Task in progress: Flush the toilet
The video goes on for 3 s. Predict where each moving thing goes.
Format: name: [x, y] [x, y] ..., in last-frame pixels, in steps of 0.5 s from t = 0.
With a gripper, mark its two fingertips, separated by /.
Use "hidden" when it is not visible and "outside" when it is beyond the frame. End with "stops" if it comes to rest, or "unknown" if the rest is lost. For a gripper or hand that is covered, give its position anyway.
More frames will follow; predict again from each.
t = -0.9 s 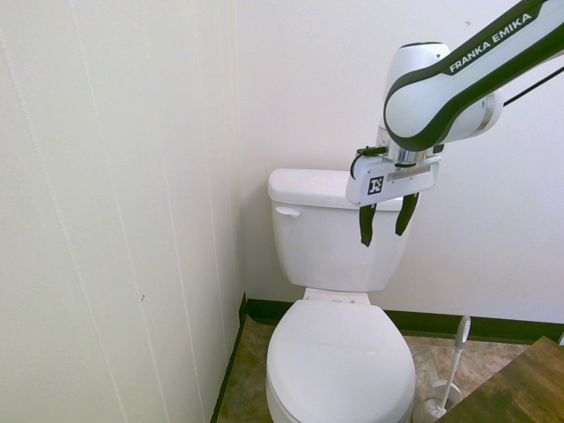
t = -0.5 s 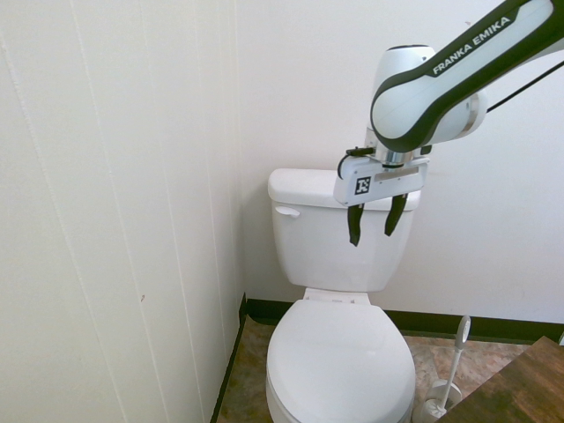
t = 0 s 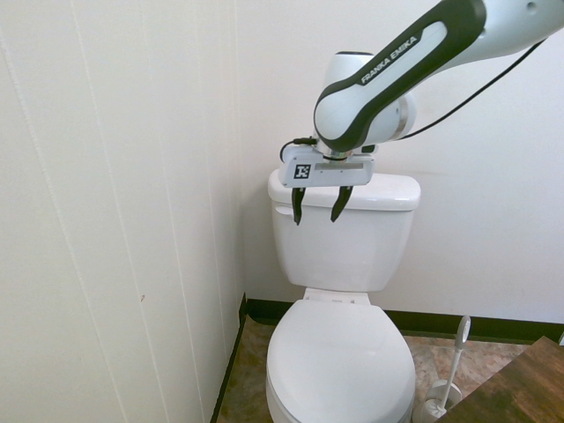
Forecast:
robot gripper: [298, 225]/[333, 221] [275, 211]/[308, 210] [277, 207]/[300, 207] [281, 204]/[292, 204] [283, 208]/[288, 208] [284, 212]/[286, 212] [283, 215]/[285, 215]

